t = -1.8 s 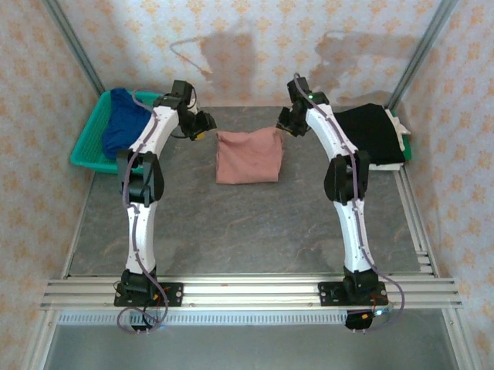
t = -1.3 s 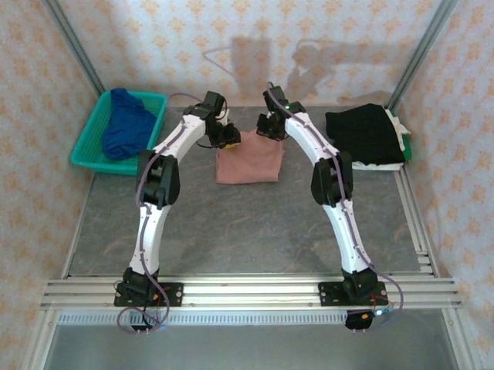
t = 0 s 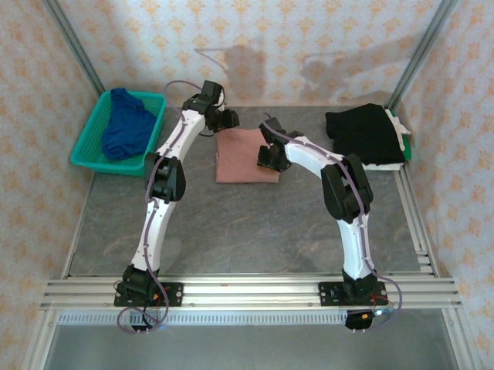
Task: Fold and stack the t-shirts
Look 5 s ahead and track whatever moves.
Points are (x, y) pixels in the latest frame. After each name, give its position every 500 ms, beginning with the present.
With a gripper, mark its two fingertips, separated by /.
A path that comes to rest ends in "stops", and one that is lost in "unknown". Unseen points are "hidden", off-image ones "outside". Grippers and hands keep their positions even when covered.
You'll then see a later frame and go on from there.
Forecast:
pink t-shirt: (249, 156) (259, 165) (260, 180) (265, 166) (266, 171) (261, 171) (272, 162) (267, 162) (264, 162) (271, 164) (279, 165)
robot's left gripper: (226, 126)/(235, 124) (225, 158)/(232, 156) (230, 187)/(239, 184) (241, 184)/(249, 182) (266, 183)/(278, 181) (243, 157)/(252, 155) (244, 186)/(254, 185) (253, 122)/(264, 121) (246, 141)/(255, 140) (238, 149)/(247, 149) (236, 152)/(244, 152)
robot's right gripper: (262, 163)/(270, 165) (287, 158)/(297, 161) (287, 187)/(297, 191) (276, 151)/(287, 153) (300, 161)/(314, 166) (283, 180)/(291, 186) (294, 156)/(304, 162) (275, 180)/(285, 192) (269, 164)/(277, 177) (271, 172)/(284, 182) (277, 178)/(280, 180)

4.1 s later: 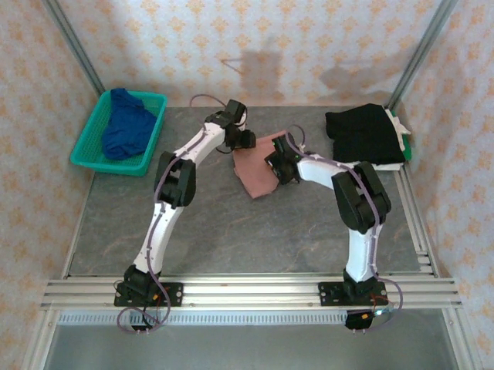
pink t-shirt: (264, 163) (272, 164) (280, 165) (289, 166) (290, 168) (292, 169) (293, 170) (305, 162) (325, 151) (357, 136) (364, 133)
robot's left gripper: (244, 146)/(252, 145) (238, 150)/(246, 150) (234, 155)/(242, 155) (198, 147)/(206, 145) (202, 153)/(209, 151) (202, 156)/(210, 154) (202, 156)/(209, 155) (202, 154)/(207, 153) (199, 151)/(204, 150) (198, 152)/(203, 151) (198, 155)/(203, 154)
robot's right gripper: (270, 162)/(279, 174) (270, 174)/(284, 183) (281, 177)/(282, 178) (306, 157)/(307, 157) (304, 172)/(316, 174) (303, 179)/(317, 186) (311, 178)/(315, 180) (308, 167)/(309, 167) (334, 114)/(335, 114) (365, 122)/(366, 122) (376, 123)/(377, 123)

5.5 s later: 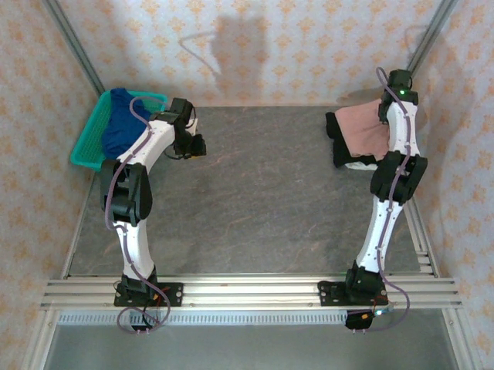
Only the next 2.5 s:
robot's left gripper: (198, 155)/(203, 154) (198, 156)/(202, 155) (196, 157)/(206, 155) (165, 146)/(190, 137) (132, 180)/(160, 172) (145, 174)/(172, 170)
robot's right gripper: (394, 120)/(400, 119) (398, 119)/(415, 120) (373, 127)/(387, 136) (375, 131)/(396, 148) (339, 180)/(366, 188) (338, 172)/(364, 180)

